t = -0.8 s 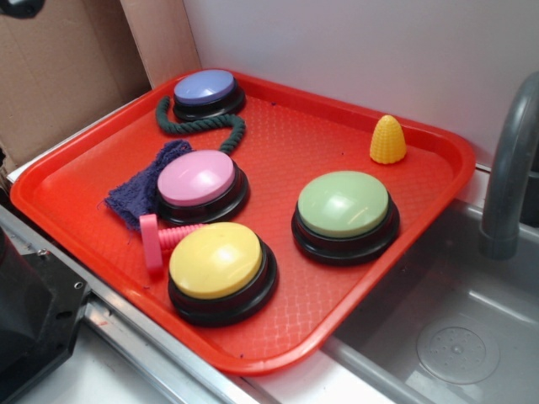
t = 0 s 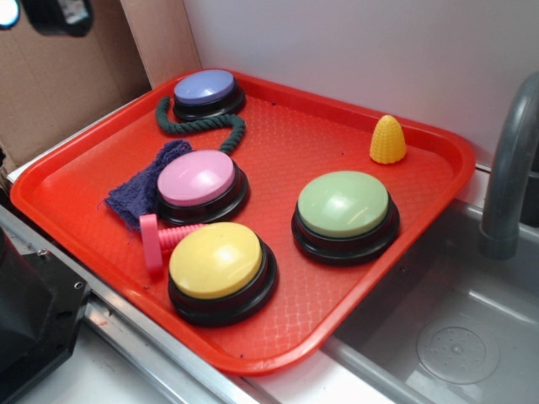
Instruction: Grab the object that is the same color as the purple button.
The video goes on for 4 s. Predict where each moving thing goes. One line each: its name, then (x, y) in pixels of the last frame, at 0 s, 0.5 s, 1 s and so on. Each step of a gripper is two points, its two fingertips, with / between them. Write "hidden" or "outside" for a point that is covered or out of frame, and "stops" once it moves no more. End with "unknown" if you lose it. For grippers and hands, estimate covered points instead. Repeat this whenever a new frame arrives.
dark purple cloth: (146, 186) (146, 186) (146, 186) (146, 186) (145, 190) (142, 194) (133, 199) (127, 136) (100, 75)
robot's right gripper: (10, 31)/(70, 37) (70, 74)/(142, 62) (115, 118)/(179, 104) (148, 150)/(205, 133) (160, 173)/(215, 157) (170, 172)/(206, 161) (175, 160)/(193, 155) (146, 92)/(163, 88) (117, 19)/(135, 19)

